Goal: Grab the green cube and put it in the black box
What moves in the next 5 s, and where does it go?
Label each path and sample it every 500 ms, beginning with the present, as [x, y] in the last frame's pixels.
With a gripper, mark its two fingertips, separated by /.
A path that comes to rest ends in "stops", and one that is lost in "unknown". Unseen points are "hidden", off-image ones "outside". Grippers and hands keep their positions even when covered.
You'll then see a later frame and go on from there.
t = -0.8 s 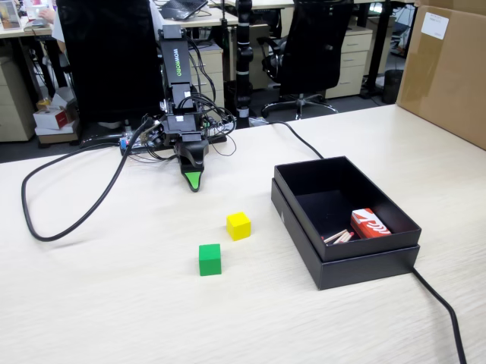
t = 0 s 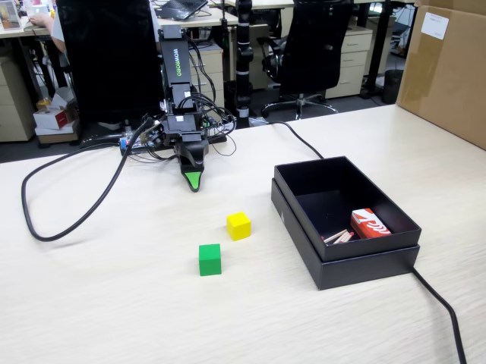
green cube: [210, 259] [210, 259] [210, 259] [210, 259] [210, 259] [210, 259] [210, 260] [209, 260] [209, 232] [254, 153] [307, 159]
black gripper with green pad: [195, 190]/[197, 168] [195, 190]/[197, 168] [195, 190]/[197, 168] [194, 188]/[195, 169] [193, 184]/[192, 177] [200, 203]/[195, 211] [207, 242]/[207, 258] [209, 258]/[210, 276] [208, 233]/[211, 246] [250, 159]/[261, 161] [300, 165]/[318, 164]

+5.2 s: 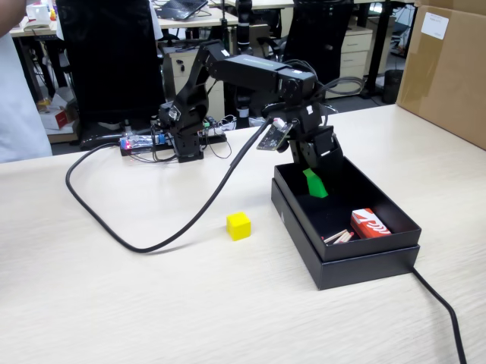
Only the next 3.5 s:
green cube: [323, 187] [318, 196] [312, 205] stops
black gripper with green pad: [316, 191]/[333, 191] [311, 191]/[333, 188] [306, 191]/[333, 185] [262, 159]/[281, 148] [220, 151]/[230, 139] [195, 170]/[202, 160] [196, 185]/[203, 166] [196, 190]/[204, 169]

